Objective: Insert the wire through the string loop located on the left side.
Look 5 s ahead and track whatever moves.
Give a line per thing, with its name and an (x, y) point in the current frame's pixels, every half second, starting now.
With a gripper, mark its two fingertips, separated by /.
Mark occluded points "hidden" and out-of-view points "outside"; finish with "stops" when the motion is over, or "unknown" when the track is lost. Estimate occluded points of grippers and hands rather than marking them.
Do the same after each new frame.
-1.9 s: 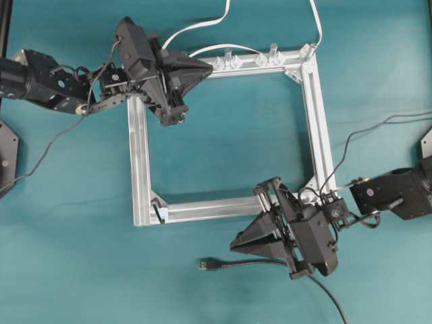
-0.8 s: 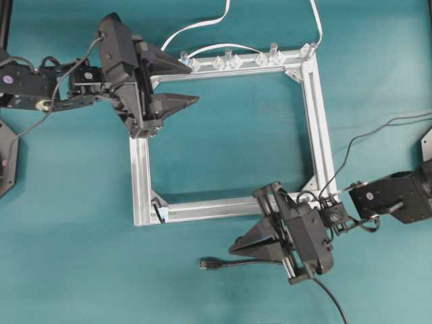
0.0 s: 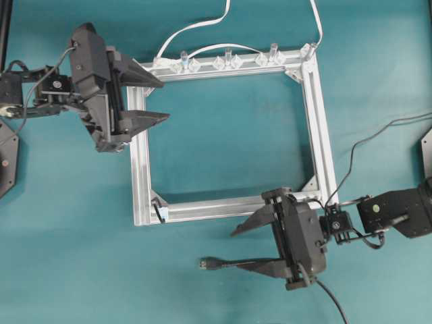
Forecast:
black USB cable: (273, 263) (273, 263) (273, 263) (273, 263) (274, 267) (274, 270) (278, 274) (279, 274) (280, 265) (281, 255) (285, 228)
robot's left gripper: (161, 81)/(168, 123) (142, 85)/(150, 127) (137, 90)/(144, 131) (135, 92)/(142, 132) (135, 91)/(142, 132) (135, 92)/(142, 132) (133, 93)/(140, 133) (127, 94)/(133, 134) (101, 109)/(104, 151) (92, 123)/(91, 165) (91, 139)/(86, 182)
robot's right gripper: (242, 274)/(234, 237) (233, 278)/(228, 242) (231, 283)/(227, 248) (235, 287)/(230, 255) (234, 284)/(231, 259) (235, 284)/(234, 277) (235, 286)/(234, 279) (233, 287)/(232, 280) (228, 276)/(227, 268) (223, 261)/(222, 254) (221, 229)/(220, 222)

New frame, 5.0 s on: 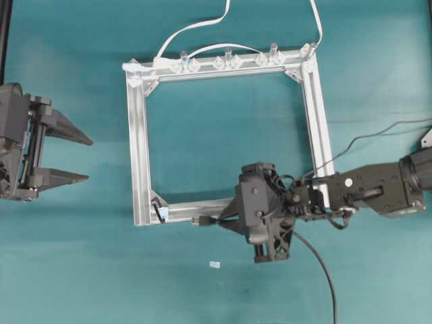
black USB cable: (286, 227) (285, 215) (285, 215) (284, 215) (278, 216) (269, 218) (260, 219) (254, 221) (249, 222) (245, 222) (243, 223)
robot's left gripper: (91, 139)/(86, 182) (88, 154)/(80, 197) stops
robot's right gripper: (221, 229)/(220, 222) (217, 210)/(217, 204) (218, 209)/(218, 203) (218, 209)/(218, 203) (210, 210)/(210, 203) (196, 213)/(196, 206) (186, 215)/(186, 208) (178, 217)/(178, 210) (171, 218)/(171, 211) (165, 219)/(165, 212) (162, 219)/(163, 212)

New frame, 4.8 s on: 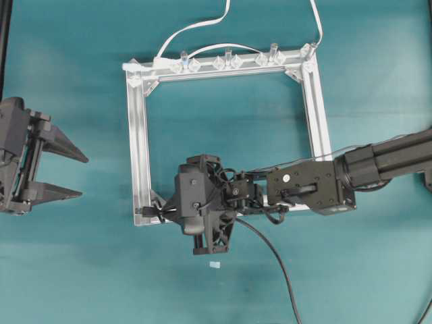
robot's left gripper: (87, 157)/(79, 199) (87, 157)/(79, 199) (95, 163)/(86, 205) (130, 176)/(123, 218) (152, 188)/(145, 233) (153, 193)/(148, 237) (150, 209)/(149, 222) (150, 209)/(148, 222) (150, 209)/(148, 222) (149, 209)/(148, 222) (142, 207)/(140, 220)
robot's right gripper: (163, 219)/(163, 212) (163, 219)/(163, 213) (163, 219)/(163, 212) (163, 220)/(162, 213) (165, 221)/(164, 214) (165, 221)/(164, 214) (165, 221)/(164, 214) (164, 220)/(164, 213) (165, 220)/(164, 213) (169, 237)/(168, 197) (170, 239)/(168, 195)

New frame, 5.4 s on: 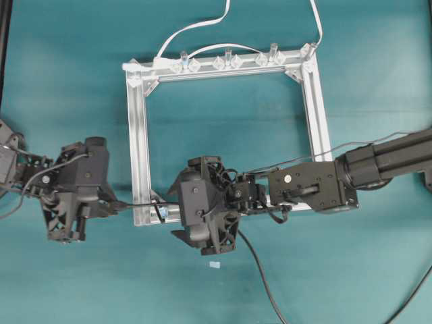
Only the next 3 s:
black USB cable: (234, 227) (235, 246) (231, 250) (228, 254) (228, 255) stops
robot's left gripper: (117, 201)/(116, 214) (95, 202)/(94, 215) (87, 205)/(85, 218) (83, 200)/(79, 224) (82, 193)/(75, 233) (94, 195)/(83, 237) (94, 177)/(85, 220)
robot's right gripper: (170, 239)/(168, 195) (170, 239)/(168, 195) (170, 239)/(168, 195) (170, 239)/(168, 195) (170, 239)/(168, 195) (168, 232)/(167, 188) (171, 213)/(171, 167)

